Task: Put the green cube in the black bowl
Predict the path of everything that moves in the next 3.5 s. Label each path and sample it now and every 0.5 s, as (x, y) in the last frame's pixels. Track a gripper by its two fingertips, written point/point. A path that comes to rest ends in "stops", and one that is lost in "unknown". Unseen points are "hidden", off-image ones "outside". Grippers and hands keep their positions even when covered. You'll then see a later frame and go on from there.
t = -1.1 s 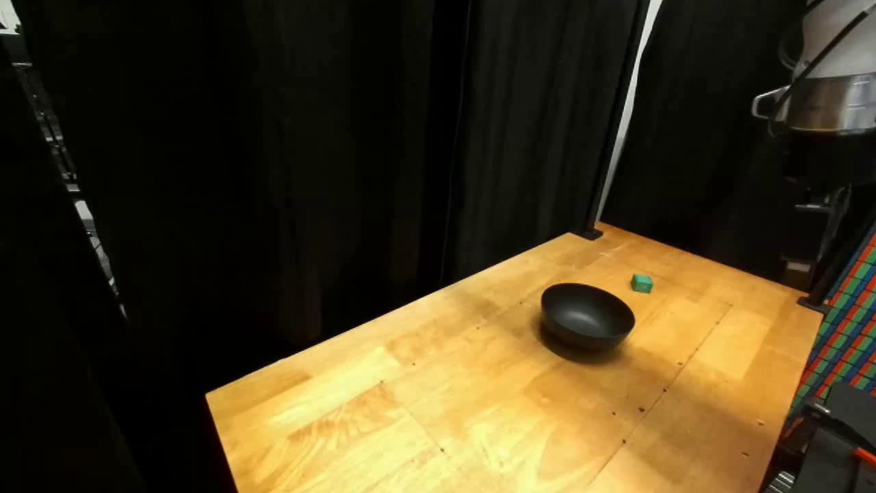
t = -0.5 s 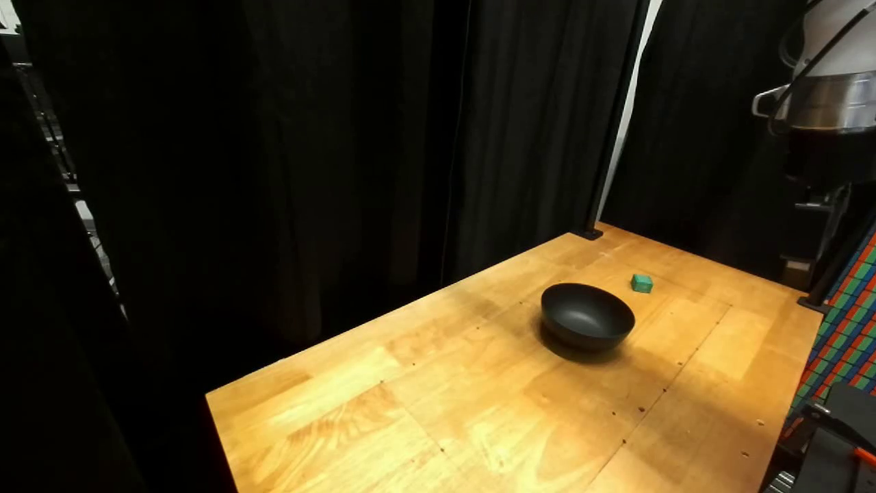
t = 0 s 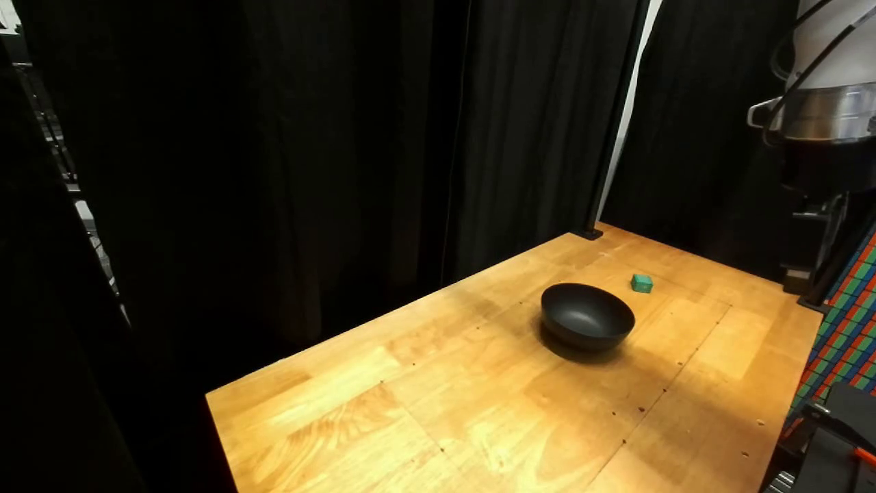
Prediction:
gripper: (814, 258)/(798, 291) (819, 258)/(803, 291) (763, 253)/(724, 273) (678, 238)/(632, 240) (674, 259)/(631, 252) (660, 282)/(621, 272) (646, 288)/(624, 283) (642, 284)/(624, 280)

